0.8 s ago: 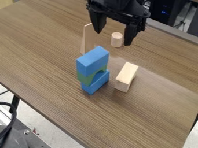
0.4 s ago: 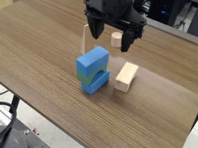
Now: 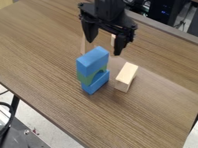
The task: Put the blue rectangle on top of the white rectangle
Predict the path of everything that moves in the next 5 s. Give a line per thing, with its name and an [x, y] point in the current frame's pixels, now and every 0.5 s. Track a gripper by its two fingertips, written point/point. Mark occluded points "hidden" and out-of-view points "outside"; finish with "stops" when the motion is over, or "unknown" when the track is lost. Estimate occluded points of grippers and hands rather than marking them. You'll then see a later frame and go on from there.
blue rectangular block: [93, 61] [93, 61] [93, 61] [91, 61] [95, 55] [108, 53] [118, 59] [125, 64] [126, 65] [126, 67] [125, 68]
black robot gripper: [90, 43]/[117, 55] [84, 45]/[109, 57] [80, 50]/[104, 62] [80, 57]/[98, 66] [84, 52]/[101, 60] [100, 51]/[117, 58] [110, 57]/[127, 64] [116, 63]/[134, 69] [118, 64]/[135, 70] [117, 66]/[135, 72] [117, 67]/[135, 72]

